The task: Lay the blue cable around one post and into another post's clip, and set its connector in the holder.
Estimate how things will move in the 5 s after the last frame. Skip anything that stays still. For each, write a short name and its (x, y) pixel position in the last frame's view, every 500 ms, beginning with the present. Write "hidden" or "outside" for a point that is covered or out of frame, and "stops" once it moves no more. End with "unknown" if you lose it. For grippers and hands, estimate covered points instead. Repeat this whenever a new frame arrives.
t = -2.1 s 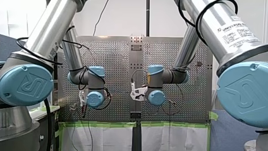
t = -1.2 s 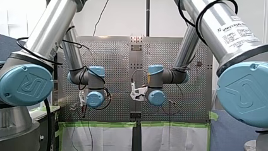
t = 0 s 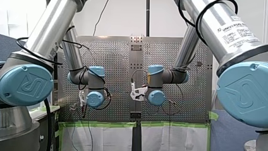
robot's left gripper: (105, 92) (105, 92) (105, 92) (105, 92) (105, 92) (105, 92) (105, 92) (108, 94) (108, 94) (113, 90) (108, 83)
robot's right gripper: (145, 90) (145, 90) (145, 90) (145, 90) (145, 90) (145, 90) (146, 102) (147, 102) (147, 102) (145, 95) (147, 84)

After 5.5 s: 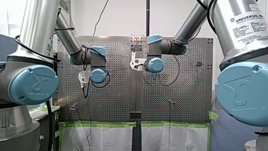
blue cable: (90, 95) (87, 90) (84, 84) (80, 79) (76, 76) (74, 72) (72, 71) (70, 72) (69, 72) (69, 72) (69, 74)
robot's left gripper: (101, 74) (93, 63) (85, 52) (81, 46) (78, 40) (74, 36) (70, 36) (71, 40) (71, 39) (70, 40) (70, 42)
robot's right gripper: (143, 65) (141, 45) (138, 32) (130, 39) (127, 39) (125, 38) (124, 34) (124, 33) (123, 35) (122, 37) (123, 40)

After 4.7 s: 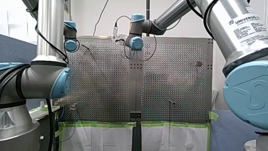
blue cable: (69, 73) (69, 75) (70, 76) (72, 77) (73, 77) (75, 77) (76, 78) (77, 77) (77, 76) (77, 73) (78, 71)
robot's left gripper: (70, 41) (71, 44) (73, 48) (75, 50) (77, 50) (77, 50) (78, 50) stops
robot's right gripper: (122, 38) (123, 40) (124, 43) (127, 44) (129, 46) (130, 47) (130, 52) (133, 59) (135, 66) (139, 72) (145, 77)

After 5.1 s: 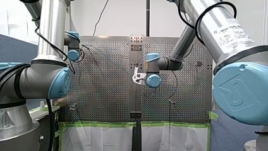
blue cable: (78, 71) (81, 69) (89, 67) (95, 68) (101, 69) (107, 71) (111, 74) (116, 77) (118, 80) (118, 82) (119, 83)
robot's left gripper: (78, 52) (78, 52) (78, 52) (78, 52) (78, 52) (78, 52) (78, 53) (79, 57) (79, 59) stops
robot's right gripper: (146, 78) (155, 84) (166, 89) (174, 95) (185, 113) (191, 113) (196, 110) (201, 104) (199, 106) (195, 107) (195, 110)

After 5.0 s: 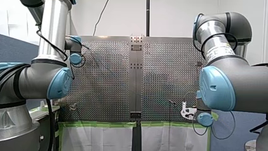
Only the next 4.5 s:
blue cable: (119, 83) (121, 86) (123, 90) (123, 92) stops
robot's right gripper: (195, 110) (202, 113) (207, 120) (206, 127) (202, 119) (201, 108) (197, 102) (194, 102) stops

